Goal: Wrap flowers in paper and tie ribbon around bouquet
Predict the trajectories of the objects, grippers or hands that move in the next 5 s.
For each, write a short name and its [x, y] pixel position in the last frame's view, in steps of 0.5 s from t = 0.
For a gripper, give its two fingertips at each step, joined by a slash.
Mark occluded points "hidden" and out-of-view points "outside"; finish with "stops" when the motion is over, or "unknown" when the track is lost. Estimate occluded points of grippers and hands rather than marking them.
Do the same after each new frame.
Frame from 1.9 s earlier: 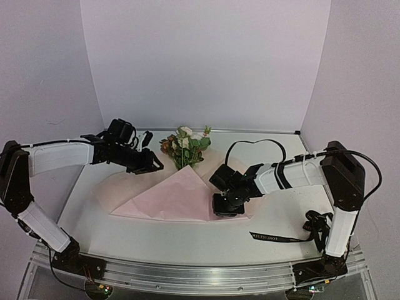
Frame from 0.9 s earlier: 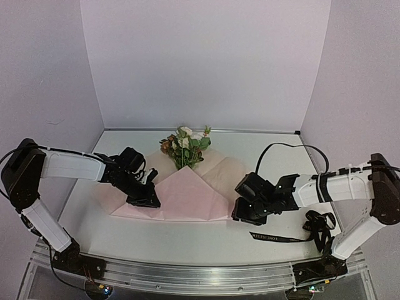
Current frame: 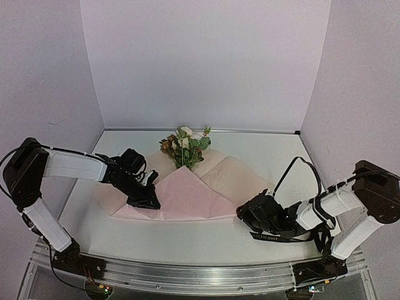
left gripper: [158, 209]/[161, 208] [159, 212]/[161, 210] [165, 208]/[168, 205] [163, 215]/[166, 212] [161, 222]/[163, 220] [153, 222]/[155, 220] [141, 221]/[144, 219] [149, 220]/[152, 218] [177, 220]/[180, 218] [205, 221]/[208, 218] [214, 222]/[216, 219]
right gripper: [239, 217]/[237, 211] [244, 222]/[242, 217] [250, 223]/[248, 220] [250, 223]/[248, 220] [250, 223]/[248, 221] [250, 223]/[248, 221] [250, 223]/[248, 221] [250, 223]/[249, 221] [250, 223]/[249, 219] [251, 223]/[249, 218] [249, 218]/[247, 213]

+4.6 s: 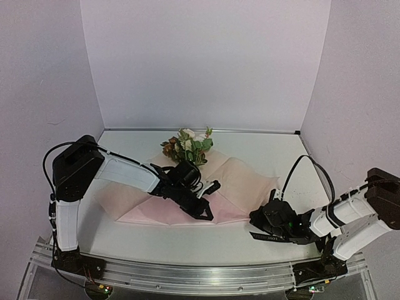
pink wrapping paper: [188, 191] [185, 191] [182, 191] [190, 192] [197, 194] [197, 195] [197, 195] [193, 197] [191, 197] [188, 198] [187, 198]
artificial flower bunch: [189, 156] [193, 157] [197, 157] [205, 158] [210, 159] stops
left gripper: [211, 221]/[213, 218] [215, 222]/[217, 219] [218, 223]/[221, 221] [213, 215]/[216, 212] [201, 212]/[203, 210] [188, 219]/[190, 216] [175, 225]/[177, 222] [173, 226]/[175, 224] [176, 211]/[178, 208] [185, 182]/[193, 178] [191, 174]/[200, 170]
right gripper: [251, 223]/[249, 217] [248, 216]/[247, 212] [246, 210]/[245, 207] [253, 208]/[251, 205] [258, 207]/[257, 204] [260, 204]/[258, 201] [261, 201]/[260, 198] [231, 199]/[230, 196] [214, 199]/[213, 197] [209, 201]/[207, 199] [208, 203]/[207, 201]

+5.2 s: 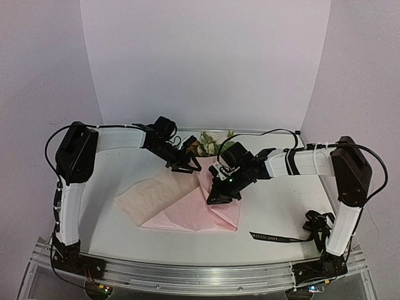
left gripper: [193, 173]/[201, 169] [195, 175]/[198, 172] [197, 171]/[198, 169] [196, 169]/[198, 167] [194, 170]/[196, 168] [191, 170]/[198, 168] [211, 179]/[217, 177] [205, 201]/[209, 199] [203, 208]/[206, 206] stops
right gripper: [208, 204]/[207, 202] [212, 206]/[208, 204] [220, 209]/[210, 207] [229, 215]/[221, 211] [228, 219]/[221, 215] [229, 219]/[222, 214] [227, 219]/[221, 214] [226, 218]/[220, 214] [227, 220]/[221, 215] [229, 224]/[223, 218] [231, 224]/[225, 218]

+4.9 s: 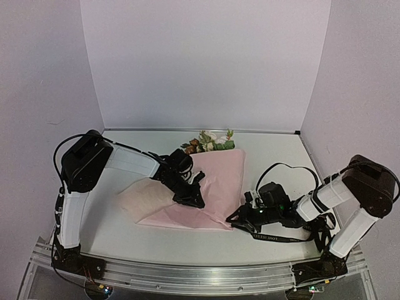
left gripper: [202, 208]/[205, 206] [202, 208]/[205, 206] [202, 208]/[205, 206] [202, 208]/[205, 206] [202, 208]/[204, 206] [202, 208]/[204, 206] [199, 207]/[202, 204] [176, 203]/[182, 199] [158, 209]/[165, 203] [144, 223]/[152, 215] [143, 225]/[149, 217]
right gripper: [231, 226]/[226, 220] [230, 219]/[224, 212] [228, 213]/[223, 206] [230, 204]/[226, 198] [235, 190]/[232, 184] [243, 171]/[241, 164] [248, 162]/[246, 156] [240, 184]/[234, 179] [235, 202]/[226, 198] [234, 217]/[224, 215] [230, 222]/[220, 222]

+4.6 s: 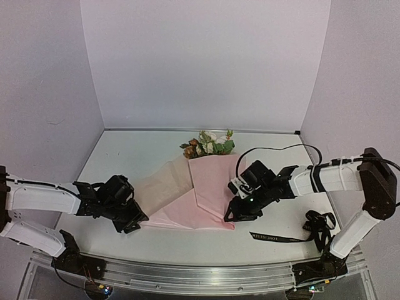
pink wrapping paper: [191, 194] [192, 193] [193, 192] [194, 191] [192, 191] [192, 191] [194, 188] [199, 186] [202, 186] [203, 186] [207, 185]
left gripper: [140, 227]/[149, 219] [144, 223]/[150, 217] [147, 219]/[151, 215] [150, 216]/[151, 213] [148, 213]/[150, 211] [147, 214]/[149, 212] [153, 206]/[154, 204] [165, 199]/[166, 197] [172, 196]/[173, 193] [176, 194]/[177, 191] [185, 194]/[186, 192]
right gripper: [234, 221]/[224, 220] [229, 223]/[218, 223] [223, 225]/[213, 226] [219, 226]/[208, 229] [213, 226]/[204, 228] [199, 225]/[192, 226] [191, 227]/[187, 226] [188, 226]/[183, 225] [202, 220]/[197, 219] [224, 215]/[217, 212] [233, 221]/[229, 219]

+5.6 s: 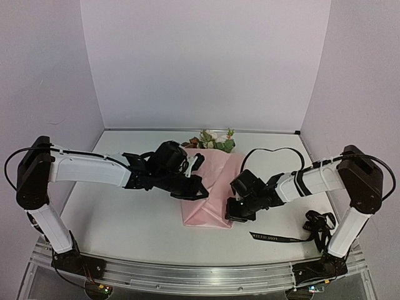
left gripper: [208, 197]/[209, 194] [215, 203]/[217, 201] [218, 206]/[219, 203] [219, 206]/[220, 203] [208, 205]/[211, 202] [192, 203]/[197, 201] [190, 209]/[195, 207] [193, 217]/[199, 215] [196, 220]/[201, 218] stops
right gripper: [229, 220]/[225, 217] [235, 215]/[230, 212] [238, 196]/[229, 191] [233, 192]/[225, 187] [231, 193]/[225, 189] [232, 195]/[227, 192] [234, 195]/[230, 192] [236, 194]/[233, 192] stops

